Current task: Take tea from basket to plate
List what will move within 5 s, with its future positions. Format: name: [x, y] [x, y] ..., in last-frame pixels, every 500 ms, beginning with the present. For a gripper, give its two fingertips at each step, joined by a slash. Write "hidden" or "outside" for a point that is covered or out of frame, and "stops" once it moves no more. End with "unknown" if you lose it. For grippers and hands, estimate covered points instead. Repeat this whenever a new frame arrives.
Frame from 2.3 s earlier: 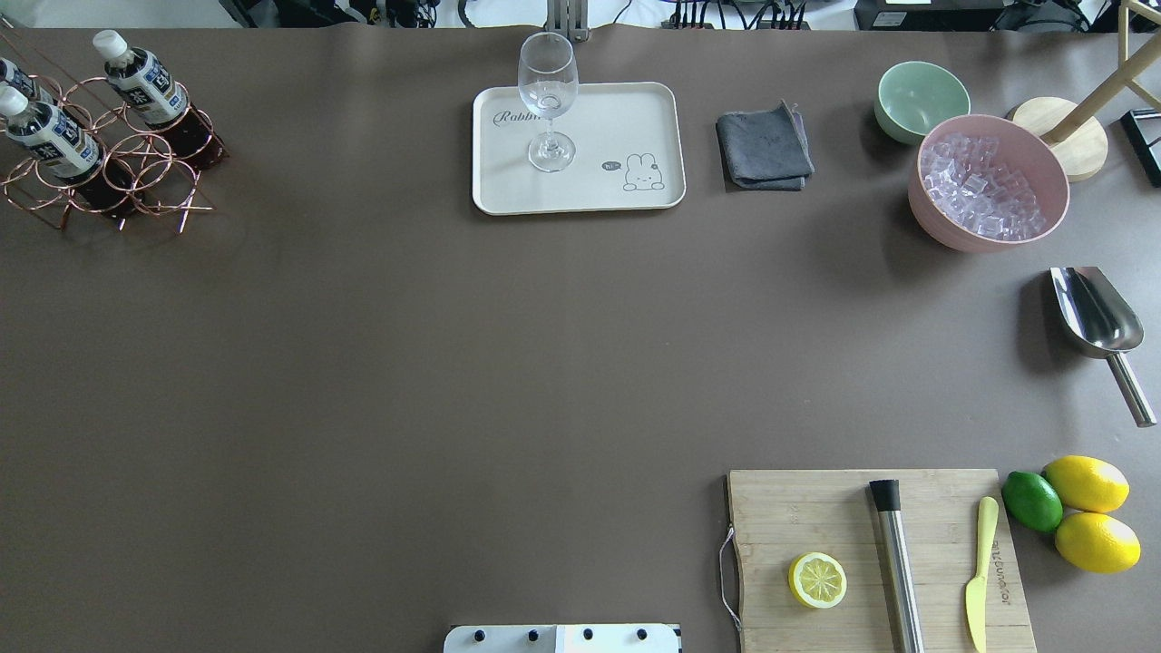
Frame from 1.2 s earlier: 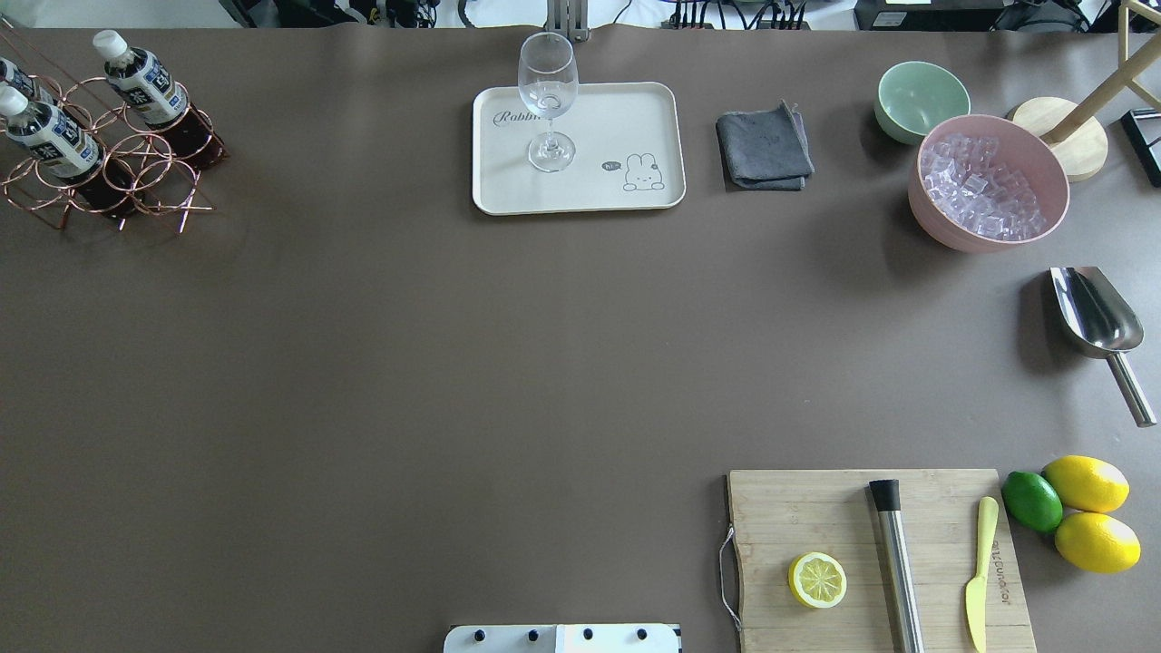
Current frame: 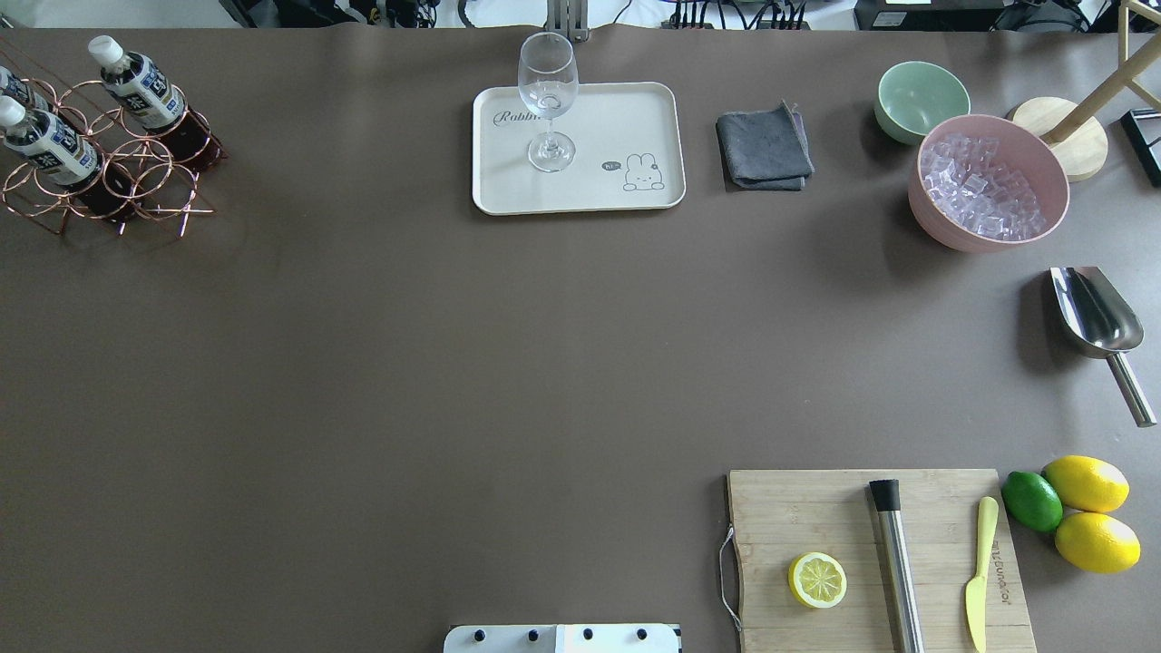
copper wire basket: [100, 152] [93, 179] [154, 192] [228, 206] [363, 230] [456, 284] [548, 338] [562, 352] stops
tea bottle with white cap: [156, 107] [163, 133] [237, 149] [321, 164] [449, 190] [538, 239] [626, 289] [636, 302] stops
tea bottle with white cap: [69, 160] [62, 182] [134, 201] [218, 221] [352, 250] [448, 306] [543, 361] [556, 380] stops
tea bottle with white cap: [27, 111] [24, 125] [92, 136] [172, 148] [298, 172] [384, 231] [468, 289] [478, 308] stops
robot's left gripper: outside outside [4, 18]/outside [134, 54]/[128, 73] [300, 110]/[296, 130] [451, 173]/[449, 194] [526, 233]/[527, 255] [541, 253]/[542, 274] stops
robot's right gripper: outside outside outside outside outside outside [1068, 195]/[1134, 175] [858, 202]/[917, 174] [778, 198]/[829, 160] [719, 208]/[767, 164] [660, 248]/[710, 201]

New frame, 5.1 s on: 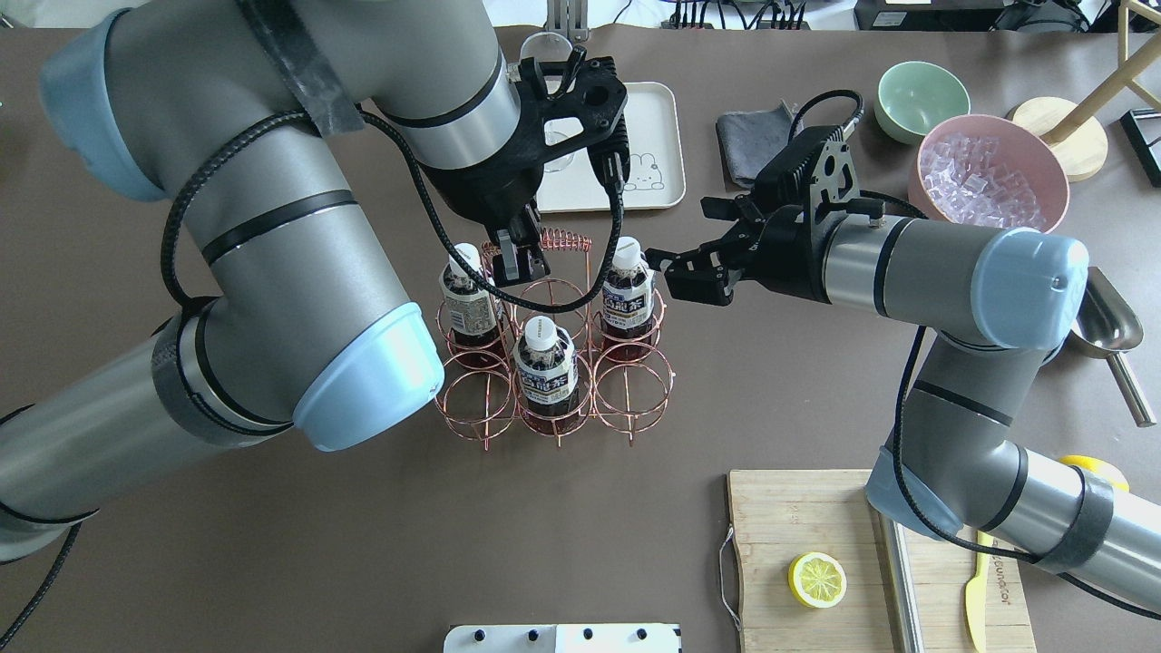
tea bottle with white cap: [628, 303] [628, 299] [628, 299] [628, 296] [629, 293] [625, 297] [618, 306] [621, 307] [639, 274] [664, 219] [724, 148]
robot's right gripper: [652, 253]/[703, 206] [624, 285]/[676, 237] [603, 268]/[656, 221] [603, 244]/[648, 206] [605, 242]/[641, 212] [604, 244]/[634, 221] [598, 255]/[618, 241] [601, 256]/[623, 241] [619, 221]/[641, 206] [649, 144]/[673, 130] [699, 71]/[724, 58]

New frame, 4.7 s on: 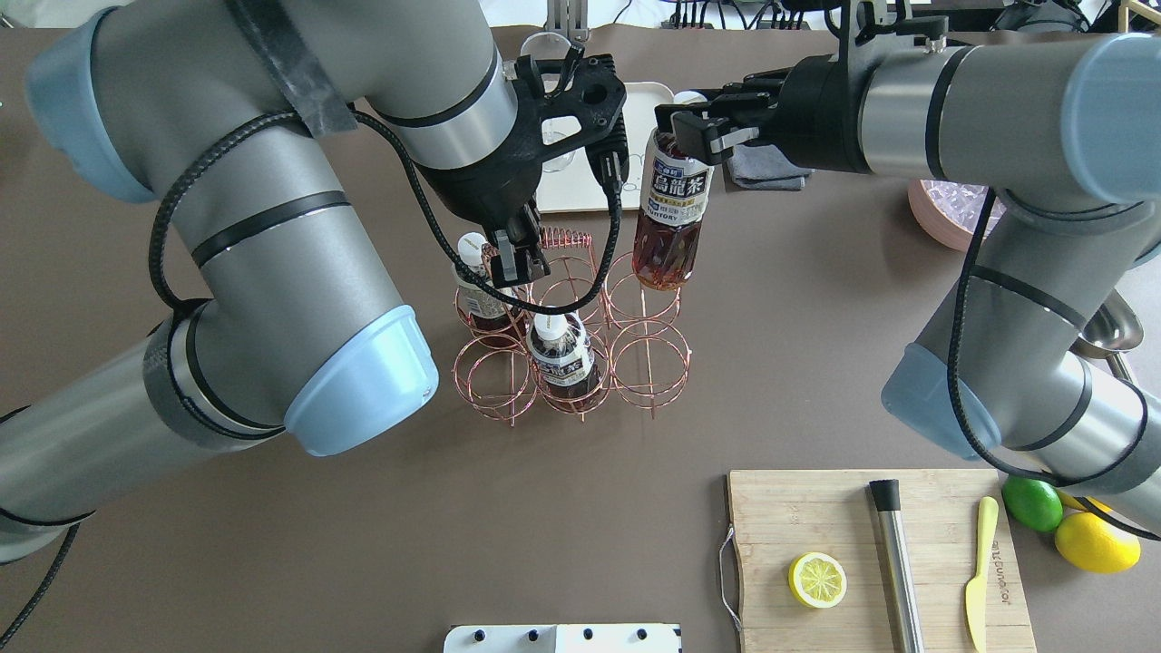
copper wire basket: [570, 332] [571, 339] [568, 336] [566, 333] [558, 325] [495, 273] [380, 217] [280, 184] [179, 151] [112, 132] [91, 135]
tea bottle with white cap: [673, 196] [755, 119] [783, 59] [738, 31] [687, 12] [649, 62] [640, 103] [638, 108] stops
tea bottle with white cap: [564, 359] [568, 366] [563, 363] [560, 361] [551, 354] [487, 300] [373, 246] [261, 206] [148, 166] [74, 143] [56, 148]
tea bottle with white cap: [484, 290] [486, 299] [485, 296] [482, 294] [473, 288] [403, 244] [295, 186] [194, 146] [93, 106] [28, 86] [15, 97]
robot's left gripper: [533, 253]/[535, 274] [533, 253]/[535, 274] [528, 255]/[530, 277] [527, 256]/[528, 278] [512, 240]/[513, 262] [429, 169]/[431, 191] [285, 90]/[285, 111] [133, 17]/[130, 38] outside outside outside
robot's right gripper: [660, 117]/[685, 103] [737, 37]/[762, 23] outside outside outside outside [638, 40]/[659, 32] [631, 57]/[652, 49] [618, 66]/[668, 46] [605, 71]/[664, 49] [592, 65]/[657, 40]

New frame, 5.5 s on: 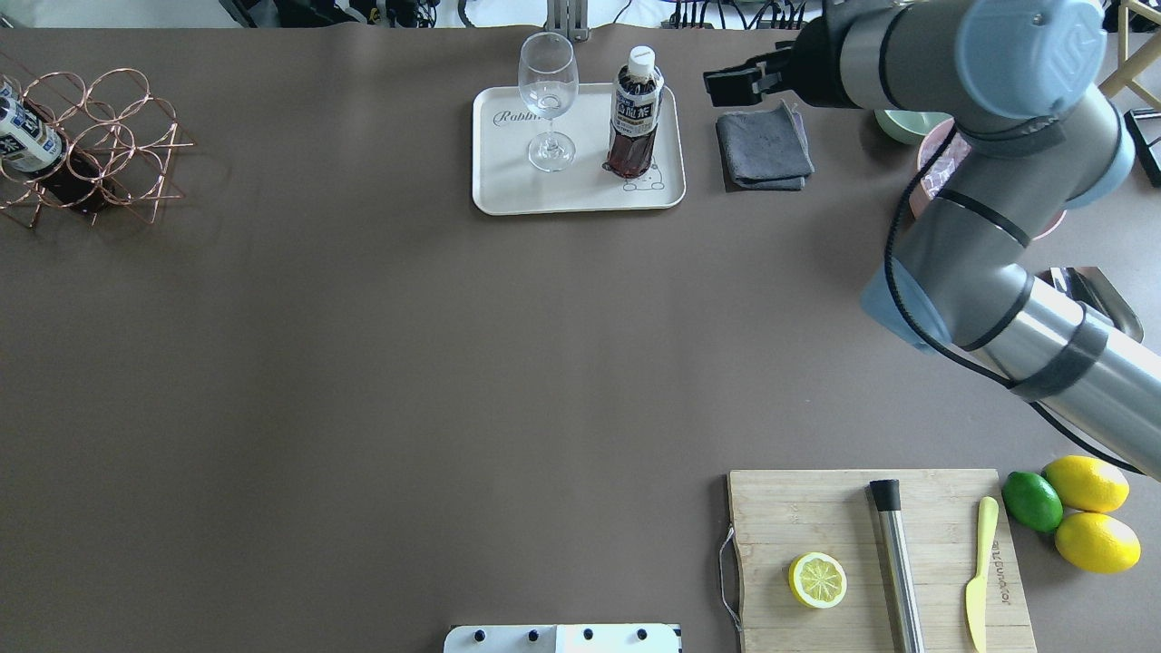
robot's right gripper: [701, 80]/[767, 52] [911, 149]/[987, 133] [1060, 203]/[1150, 205] outside outside outside outside outside outside outside outside

